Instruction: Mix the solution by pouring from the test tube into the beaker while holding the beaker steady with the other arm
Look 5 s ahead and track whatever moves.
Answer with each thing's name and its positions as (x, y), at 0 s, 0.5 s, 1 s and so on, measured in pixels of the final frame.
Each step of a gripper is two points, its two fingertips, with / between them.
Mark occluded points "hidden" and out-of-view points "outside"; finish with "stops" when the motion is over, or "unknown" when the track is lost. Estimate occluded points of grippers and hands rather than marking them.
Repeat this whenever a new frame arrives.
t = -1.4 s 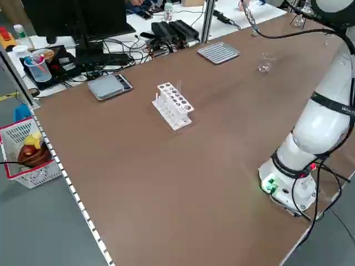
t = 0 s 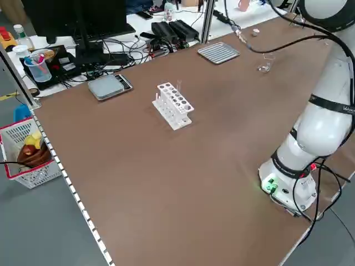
left gripper: outside outside outside (175, 80)/(163, 72) (178, 84)/(166, 75) (181, 88)/(169, 79) (184, 91)/(172, 82) (184, 91)/(173, 82) (183, 90)/(173, 82) (182, 89)/(175, 84) (182, 89)/(177, 85)
right gripper: outside outside outside (276, 15)/(286, 18) (273, 26)/(284, 30) (271, 37)/(282, 42) (268, 46)/(280, 52) (265, 51)/(277, 57) (263, 55)/(275, 61) (262, 57)/(274, 63) (261, 58)/(273, 64)

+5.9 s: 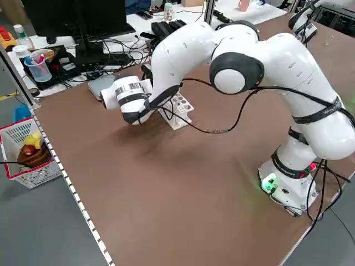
glass test tube: (178, 89) (178, 83) (178, 78) (182, 70) (190, 59) (198, 49) (213, 46) (228, 44) (240, 45) (246, 50) (253, 52)
left gripper: (182, 84)/(177, 81) (182, 78)/(177, 75) (182, 72)/(177, 69) (185, 64)/(181, 62) (194, 55)/(189, 52) (202, 45)/(197, 42) (218, 43)/(213, 40) (233, 40)/(229, 38) (246, 40)/(242, 38) (255, 43)/(250, 41) (260, 46)/(256, 44)

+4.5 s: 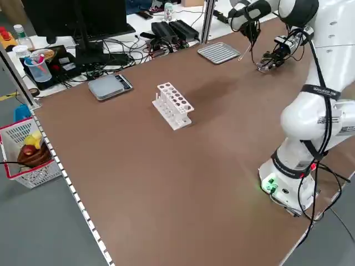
glass test tube: (246, 50) (253, 52) (255, 53) (257, 54) (259, 55) (261, 55) stops
left gripper: (255, 43)/(250, 41) (260, 46)/(256, 44) (262, 48)/(258, 46) (264, 50)/(260, 47) (265, 51)/(261, 48) (265, 53)/(262, 49) (266, 54)/(262, 51) (266, 55)/(262, 51) stops

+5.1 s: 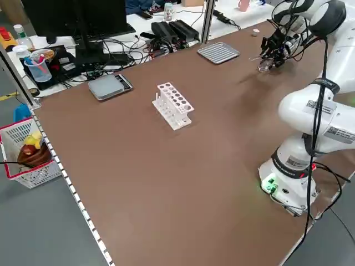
glass test tube: (262, 56) (261, 55) (262, 53) (262, 52) (262, 52) (262, 52) (258, 48) (252, 43) (246, 38) (223, 39) (199, 44)
left gripper: (265, 57)/(262, 53) (264, 57)/(261, 53) (264, 55)/(262, 51) (265, 54)/(262, 51) (265, 54)/(262, 50) (266, 54)/(263, 50) (262, 49)/(259, 45) (257, 44)/(254, 40) (252, 38)/(248, 34) (230, 38)/(226, 35) (207, 41)/(202, 38)

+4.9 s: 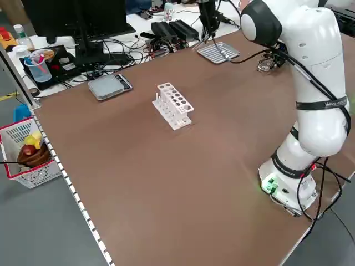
glass test tube: (201, 42) (193, 53) (186, 63) hidden hidden hidden hidden hidden hidden hidden hidden
left gripper: (209, 39)/(204, 36) (199, 48)/(195, 45) (190, 58)/(186, 55) (186, 65)/(181, 62) (181, 73)/(176, 70) (178, 78)/(174, 75) (179, 78)/(174, 75) (179, 78)/(175, 76) (179, 78)/(174, 75) (179, 78)/(175, 76) (179, 81)/(175, 79)

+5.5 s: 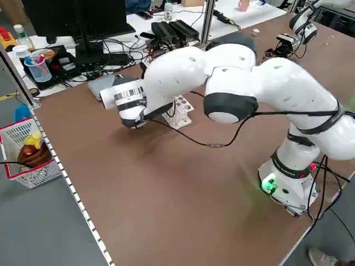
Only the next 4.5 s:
left gripper: (179, 85)/(175, 82) (179, 87)/(175, 84) (180, 89)/(175, 86) (179, 90)/(173, 85) (178, 90)/(169, 83) (179, 84)/(167, 76) (186, 55)/(171, 49) (193, 26)/(176, 23) outside outside
right gripper: (261, 59)/(273, 65) (262, 57)/(274, 64) (263, 56)/(275, 62) (265, 47)/(276, 53) (266, 33)/(276, 39) (267, 22)/(277, 27) outside outside outside outside

